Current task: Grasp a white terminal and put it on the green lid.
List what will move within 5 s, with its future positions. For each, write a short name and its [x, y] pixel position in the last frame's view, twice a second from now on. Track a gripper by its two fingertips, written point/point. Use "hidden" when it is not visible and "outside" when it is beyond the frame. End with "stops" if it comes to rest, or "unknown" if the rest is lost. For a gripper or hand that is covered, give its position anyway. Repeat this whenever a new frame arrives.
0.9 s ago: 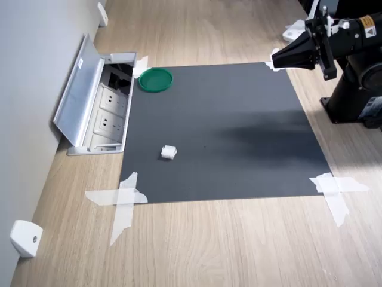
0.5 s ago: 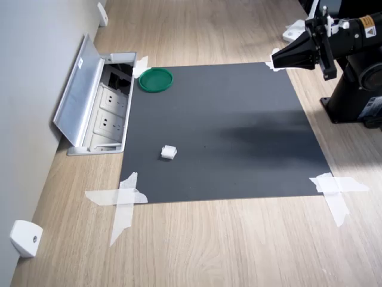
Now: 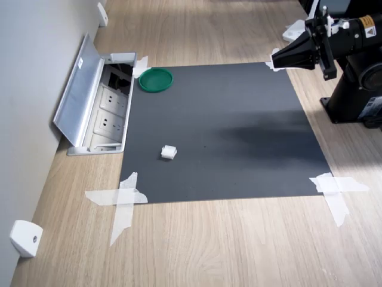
white terminal block: [169, 152] [169, 152] [169, 152] [169, 152] [169, 152] [169, 152] [169, 152] [169, 152] [169, 152] [171, 146] [172, 105]
black robot gripper: [273, 63]/[273, 60] [273, 63]/[273, 61] [269, 63]/[269, 61] [249, 60]/[249, 58] [230, 57]/[229, 56] [213, 85]/[210, 80] [196, 121]/[192, 110] [180, 156]/[173, 141] [173, 160]/[168, 148] [174, 153]/[170, 143] [174, 111]/[171, 103]

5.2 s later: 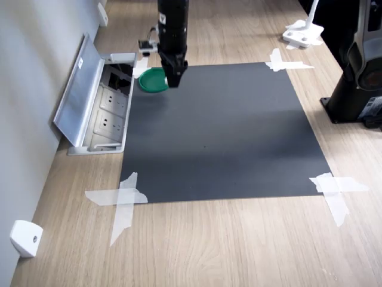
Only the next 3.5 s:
white terminal block: [171, 81] [156, 74] [158, 77] stops
black robot gripper: [173, 87]/[171, 79] [158, 79]/[156, 72] [159, 83]/[157, 75] [161, 86]/[158, 75] [147, 40]/[143, 26] outside [253, 28]/[252, 23] [273, 49]/[272, 46]

